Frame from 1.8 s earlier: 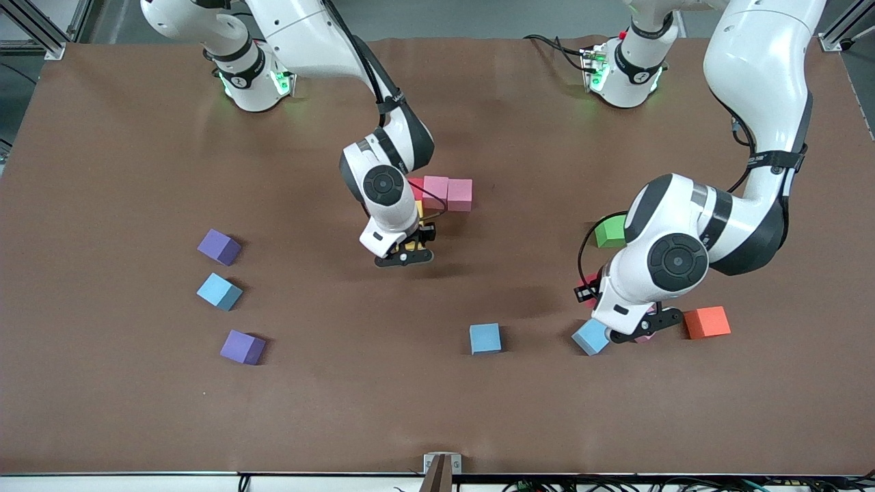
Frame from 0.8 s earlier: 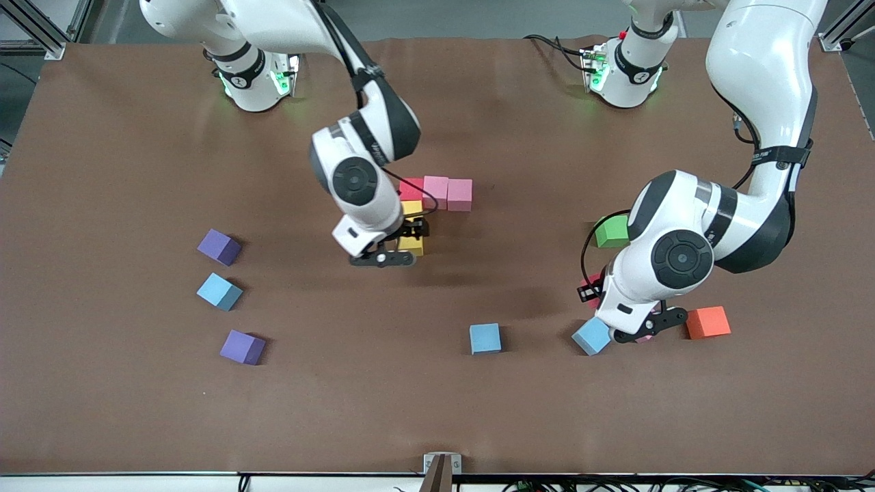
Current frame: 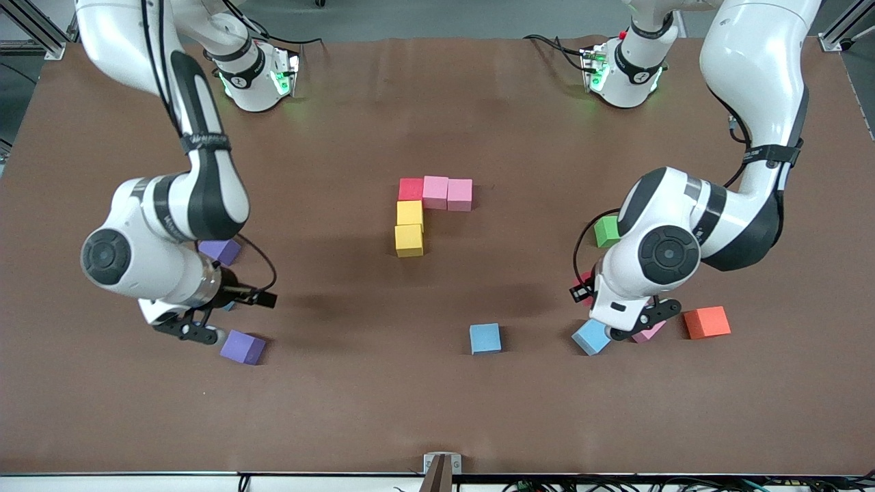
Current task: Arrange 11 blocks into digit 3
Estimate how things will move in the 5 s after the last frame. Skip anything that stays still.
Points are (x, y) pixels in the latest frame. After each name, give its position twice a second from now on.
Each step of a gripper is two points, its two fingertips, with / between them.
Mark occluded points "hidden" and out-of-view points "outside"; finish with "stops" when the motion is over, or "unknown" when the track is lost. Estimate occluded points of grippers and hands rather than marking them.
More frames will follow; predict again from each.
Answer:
red block: (595, 288) (540, 279) (499, 265) (470, 256) (457, 249) (448, 243) (444, 243) (439, 244) stops
purple block: (242, 347) (242, 347) (242, 347) (242, 347) (252, 345) (297, 331) (349, 314) (377, 307) (373, 308) (369, 311) (366, 313)
robot's left gripper: (582, 291)/(604, 281) (535, 283)/(553, 269) (496, 270)/(506, 253) (469, 263)/(472, 245) (454, 256)/(453, 238) (447, 249)/(447, 232) (443, 250)/(443, 233) (440, 253)/(439, 235) stops
robot's right gripper: (232, 295)/(270, 304) (221, 320)/(256, 332) (213, 335)/(246, 348) (223, 343)/(254, 356) (233, 345)/(254, 352) (284, 331)/(306, 333) (348, 309)/(371, 307) (365, 306)/(388, 304) (360, 309)/(382, 307) (354, 312)/(376, 311) (352, 313)/(374, 312)

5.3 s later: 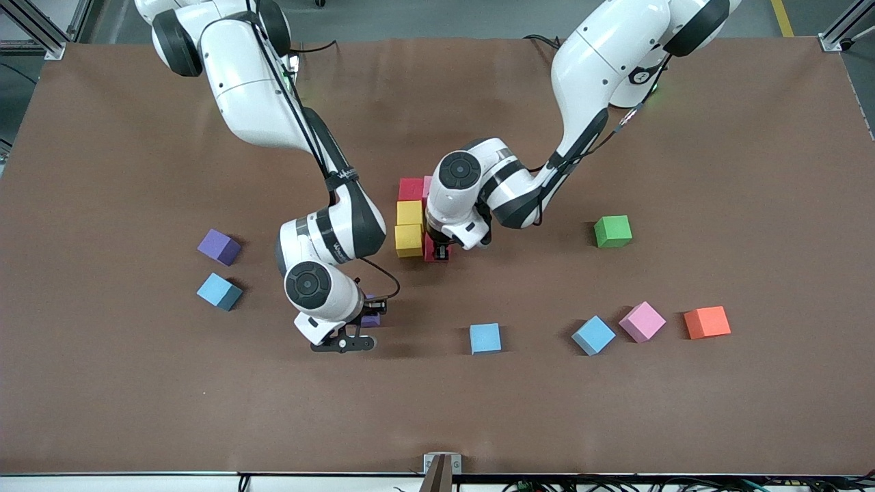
purple block: (366, 313) (366, 313) (366, 313) (366, 313) (367, 313) (372, 309) (399, 301) (402, 295) (405, 284) (406, 280) (406, 277)
robot's left gripper: (437, 255)/(436, 237) (437, 252)/(437, 235) (436, 250)/(435, 233) (434, 249)/(434, 231) (435, 254)/(435, 224) (431, 257)/(431, 224) (449, 252)/(453, 215) (519, 282)/(534, 243) (576, 305)/(605, 275) (604, 310)/(642, 291) (628, 330)/(667, 317)
robot's right gripper: (352, 313)/(374, 312) (352, 313)/(374, 312) (352, 313)/(374, 312) (352, 312)/(374, 311) (352, 312)/(375, 311) (358, 310)/(380, 309) (389, 298)/(411, 298) (391, 292)/(413, 292) (394, 281)/(415, 280) (394, 277)/(416, 277) (395, 274)/(417, 273)

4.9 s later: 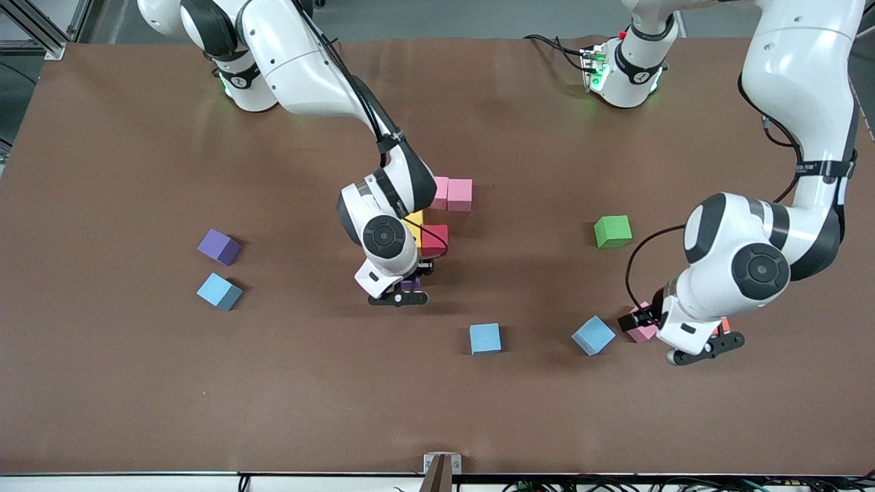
light blue block: (592, 336) (592, 336) (592, 336) (592, 336) (589, 335) (572, 318) (525, 282) (491, 256) (480, 249) (472, 245) (466, 241)
robot's left gripper: (626, 326)/(665, 312) (621, 354)/(654, 337) (593, 355)/(621, 331) (588, 352)/(614, 328) (588, 353)/(606, 334) (576, 333)/(587, 314) (531, 296)/(537, 275) (495, 267)/(494, 245) (487, 260)/(485, 240) (478, 254)/(476, 235) (473, 250)/(471, 232)
robot's right gripper: (395, 274)/(416, 274) (396, 271)/(417, 271) (397, 268)/(419, 267) (398, 267)/(419, 265) (394, 267)/(423, 265) (365, 272)/(404, 272) (238, 298)/(279, 292) (177, 299)/(214, 302) (181, 281)/(209, 301) (186, 286)/(213, 307) (196, 283)/(223, 304)

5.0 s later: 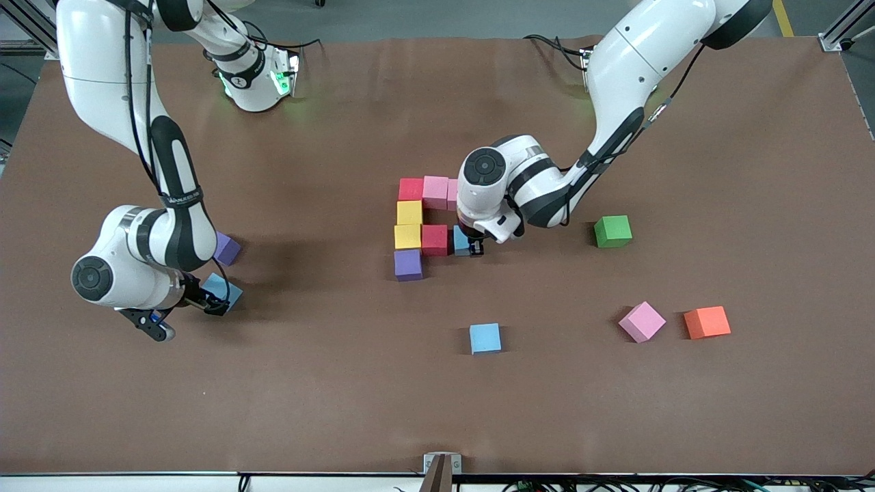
light blue block: (219, 291) (219, 291) (242, 294) (282, 300) (343, 311) (386, 317) (402, 310) (407, 300) (407, 297) stops
robot's left gripper: (473, 250)/(471, 232) (470, 251)/(469, 232) (469, 251)/(467, 233) (467, 249)/(465, 231) (465, 248)/(464, 230) (464, 253)/(463, 220) (473, 255)/(470, 222) (488, 264)/(485, 229) (513, 292)/(521, 256) (510, 328)/(532, 297) (503, 343)/(535, 323)
robot's right gripper: (196, 284)/(223, 304) (208, 286)/(226, 298) (221, 287)/(243, 295) (269, 300)/(295, 303) (329, 312)/(355, 313) (373, 317)/(398, 316) (390, 310)/(415, 309) (392, 300)/(417, 299) (394, 298)/(418, 297) stops

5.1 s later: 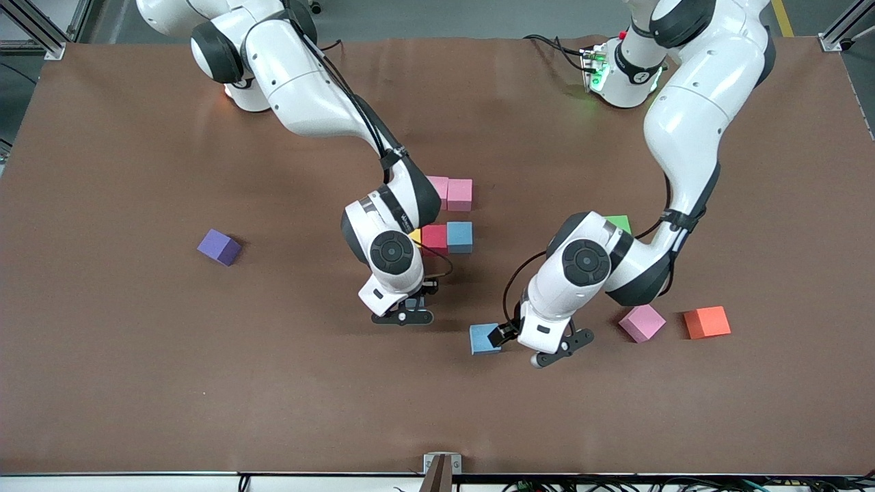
light blue block: (485, 339) (485, 339) (484, 339) (481, 340) (481, 341) (480, 342) (472, 330) (461, 322) (455, 307) (454, 291) (453, 281)
robot's left gripper: (498, 343)/(532, 326) (476, 345)/(512, 337) (473, 349)/(508, 342) (464, 347)/(497, 341) (471, 352)/(494, 346) (473, 355)/(493, 345) (470, 348)/(484, 330) (463, 339)/(470, 317) (466, 321)/(466, 298) (460, 305)/(458, 282) (459, 290)/(456, 267)
robot's right gripper: (397, 293)/(420, 293) (397, 293)/(420, 293) (389, 292)/(424, 292) (393, 287)/(430, 287) (361, 255)/(404, 256) (238, 203)/(287, 207) (128, 171)/(176, 174) (57, 175)/(107, 179) (26, 173)/(81, 179) (9, 175)/(64, 182) (11, 177)/(66, 184)

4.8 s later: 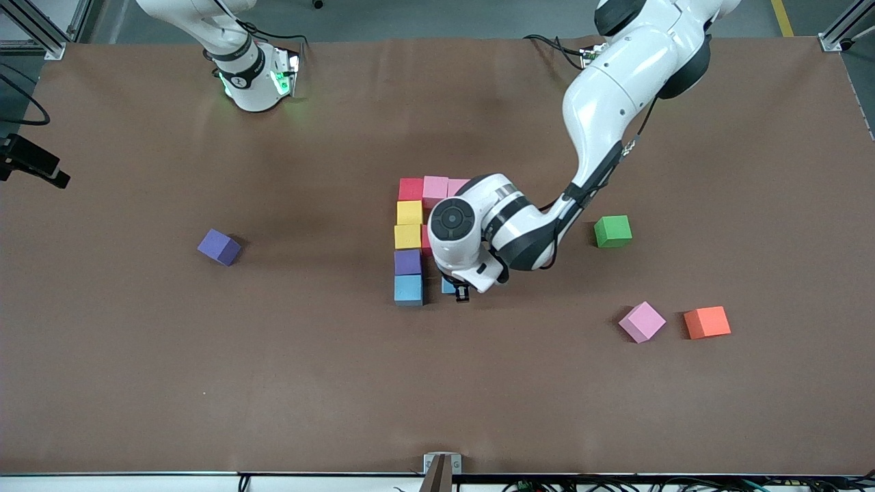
light blue block: (455, 280) (448, 284) (442, 287) (440, 288) (437, 288) stops
robot's left gripper: (462, 293)/(460, 270) (455, 295)/(451, 272) (449, 297)/(447, 275) (448, 301)/(446, 280) (444, 301)/(442, 280) (443, 301)/(441, 279) (444, 302)/(442, 281) (444, 303)/(442, 282) stops
robot's right gripper: (10, 176)/(65, 183) (10, 176)/(64, 184) (11, 177)/(64, 184) (12, 180)/(65, 187) (14, 181)/(67, 187) (19, 183)/(72, 189) (18, 184)/(72, 189) (11, 184)/(66, 189) (8, 183)/(63, 189) outside/(51, 186) outside/(45, 186)

